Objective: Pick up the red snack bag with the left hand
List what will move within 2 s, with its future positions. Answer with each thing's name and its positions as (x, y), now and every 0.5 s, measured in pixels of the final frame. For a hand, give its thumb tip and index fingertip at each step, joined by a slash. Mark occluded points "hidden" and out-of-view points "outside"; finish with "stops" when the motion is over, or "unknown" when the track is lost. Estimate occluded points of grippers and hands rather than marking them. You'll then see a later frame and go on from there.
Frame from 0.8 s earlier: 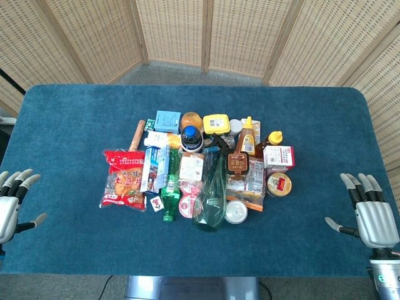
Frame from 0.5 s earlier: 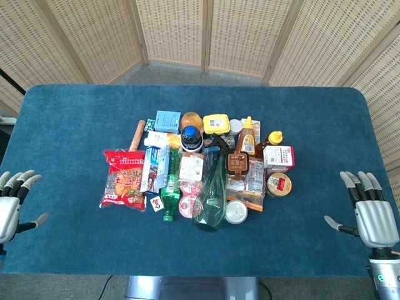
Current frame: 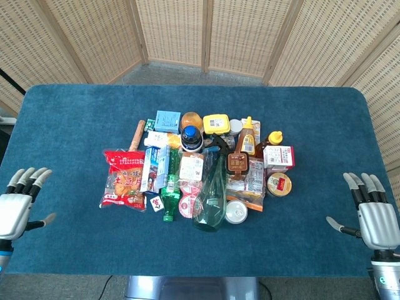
red snack bag: (124, 179) (124, 179) (129, 177) (129, 174) (111, 165)
wooden stick: (136, 139) (136, 139) (136, 139) (132, 138) (117, 136)
left hand: (56, 214)/(51, 171) (88, 209)/(94, 167) (112, 203)/(127, 162) (121, 194)/(124, 173) (106, 182)/(102, 169)
right hand: (327, 217)/(344, 174) (333, 217)/(351, 174) (339, 217)/(361, 174) (341, 217)/(366, 173) (338, 217)/(361, 173)

